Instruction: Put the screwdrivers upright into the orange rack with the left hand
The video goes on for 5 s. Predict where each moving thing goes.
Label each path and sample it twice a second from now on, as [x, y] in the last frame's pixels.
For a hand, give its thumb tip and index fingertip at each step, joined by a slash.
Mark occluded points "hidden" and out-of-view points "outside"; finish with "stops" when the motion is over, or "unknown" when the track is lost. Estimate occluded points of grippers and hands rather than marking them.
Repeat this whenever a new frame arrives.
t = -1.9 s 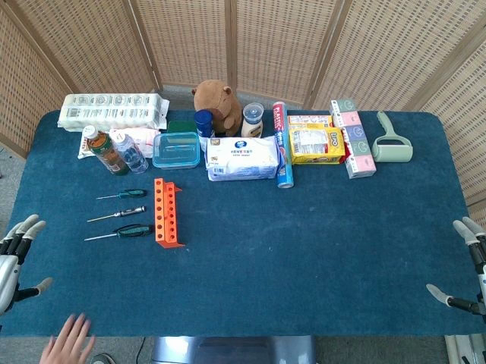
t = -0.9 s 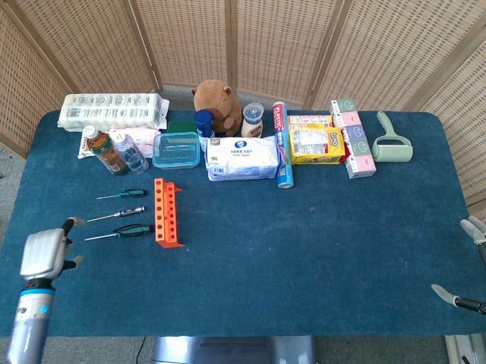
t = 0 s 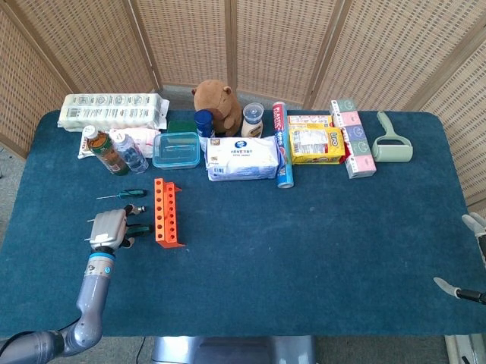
large green-black screwdriver: [124, 232] [124, 232] [124, 230] [122, 223] [108, 218] [102, 219] [115, 228] [125, 230] [124, 224] [128, 224] [132, 226]
left robot hand: [133, 240]/[139, 212] [138, 238]/[143, 220] [140, 238]/[145, 222] [134, 233]/[140, 217] [112, 227]/[115, 210] [96, 229]/[98, 209] [105, 239]/[109, 218] [116, 239]/[121, 220] [116, 233]/[121, 215] [121, 232]/[125, 214] [124, 235]/[129, 217]
right robot hand: [434, 278]/[462, 216] [434, 278]/[463, 216] [433, 280]/[461, 217] [427, 280]/[453, 217] [420, 279]/[442, 217] [415, 278]/[435, 217] [416, 277]/[437, 216] [418, 277]/[441, 215] [419, 278]/[442, 216] [420, 278]/[443, 216] [422, 278]/[446, 216]

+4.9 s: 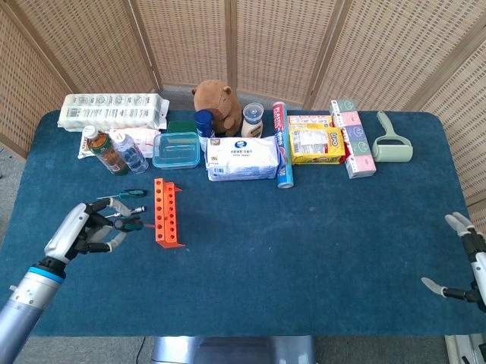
large green-black screwdriver: [132, 224] [132, 234] [133, 234] [135, 234] [137, 231] [144, 230] [148, 230] [151, 231] [156, 233] stops
left robot hand: [125, 233]/[129, 215] [123, 243]/[128, 224] [124, 242]/[130, 224] [126, 242]/[131, 224] [128, 239]/[133, 221] [134, 237]/[140, 220] [139, 236]/[145, 219] [142, 236]/[148, 219] [145, 237]/[150, 206] [123, 225]/[124, 186] [115, 218]/[117, 195]

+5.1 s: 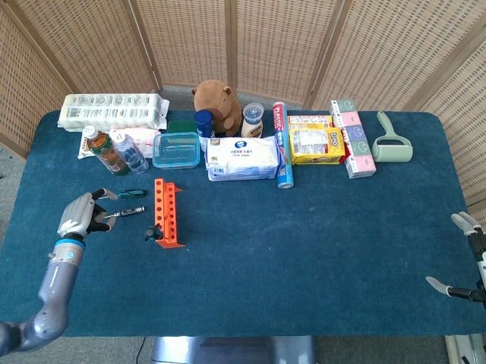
black and silver screwdriver: [121, 214] [121, 214] [121, 214] [121, 214] [121, 214] [122, 212] [124, 206] [118, 199] [121, 199] [138, 211] [143, 215]
left robot hand: [115, 218]/[117, 198] [119, 216]/[120, 198] [125, 217]/[127, 201] [130, 218]/[132, 203] [133, 218]/[136, 207] [132, 217]/[136, 207] [129, 212]/[134, 202] [111, 201]/[116, 190] [110, 201]/[116, 190] [127, 213]/[135, 202] [133, 216]/[141, 206]

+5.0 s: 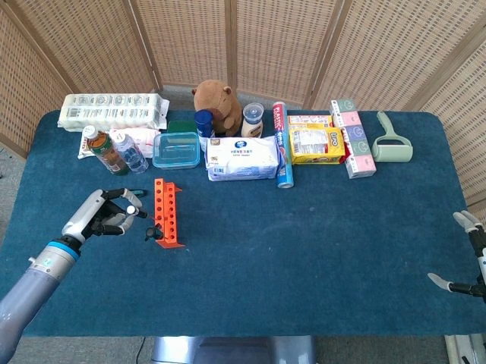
black and silver screwdriver: [143, 215] [145, 214] [147, 214] [147, 212] [148, 212] [151, 212] [154, 214] [156, 215] stops
left robot hand: [133, 216]/[141, 206] [136, 215]/[143, 205] [138, 215]/[146, 205] [138, 214]/[146, 203] [138, 212]/[146, 202] [142, 212]/[150, 202] [146, 214]/[153, 204] [147, 215]/[154, 205] [150, 217]/[156, 207] [149, 218]/[155, 201] [142, 214]/[144, 181]

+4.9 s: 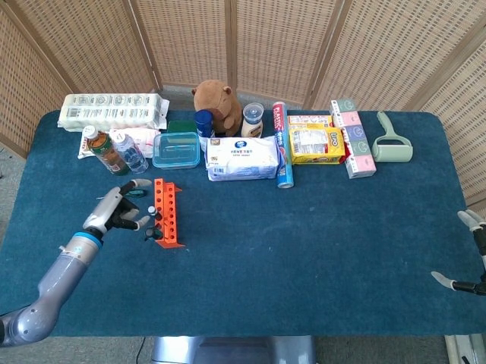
small green screwdriver: [125, 195] [125, 195] [125, 195] [125, 195] [125, 195] [125, 195] [124, 194] [124, 190] [109, 181] [111, 180] [130, 189]
left robot hand: [149, 217]/[151, 182] [115, 204]/[115, 176] [117, 204]/[117, 180] [125, 202]/[126, 182] [131, 200]/[134, 184] [135, 200]/[138, 188] [135, 200]/[138, 189] [133, 196]/[137, 185] [113, 187]/[117, 175] [110, 185]/[116, 172] [125, 193]/[132, 180]
right robot hand: [431, 272]/[458, 212] [432, 272]/[459, 212] [433, 271]/[460, 212] [434, 271]/[462, 212] [436, 271]/[464, 212] [439, 271]/[469, 212] [440, 271]/[471, 212] [439, 271]/[470, 213] [436, 271]/[464, 213] [433, 271]/[460, 214] [432, 271]/[459, 214]

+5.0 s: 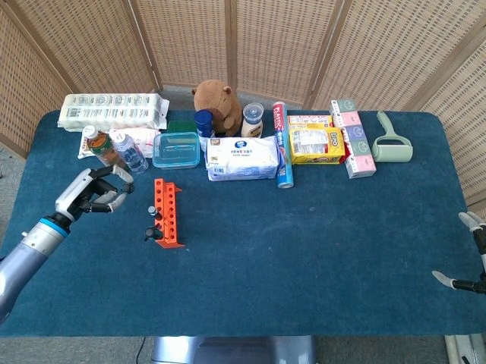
small green screwdriver: [130, 189] [141, 191] [148, 190] [150, 190] [152, 190] [155, 191] [156, 191] [150, 191] stops
left robot hand: [125, 193]/[132, 180] [134, 195]/[141, 182] [141, 194]/[147, 180] [143, 194]/[149, 180] [145, 193]/[151, 179] [148, 194]/[153, 181] [149, 195]/[155, 181] [144, 195]/[149, 181] [142, 195]/[147, 181] [144, 194]/[149, 181] [147, 194]/[152, 181]

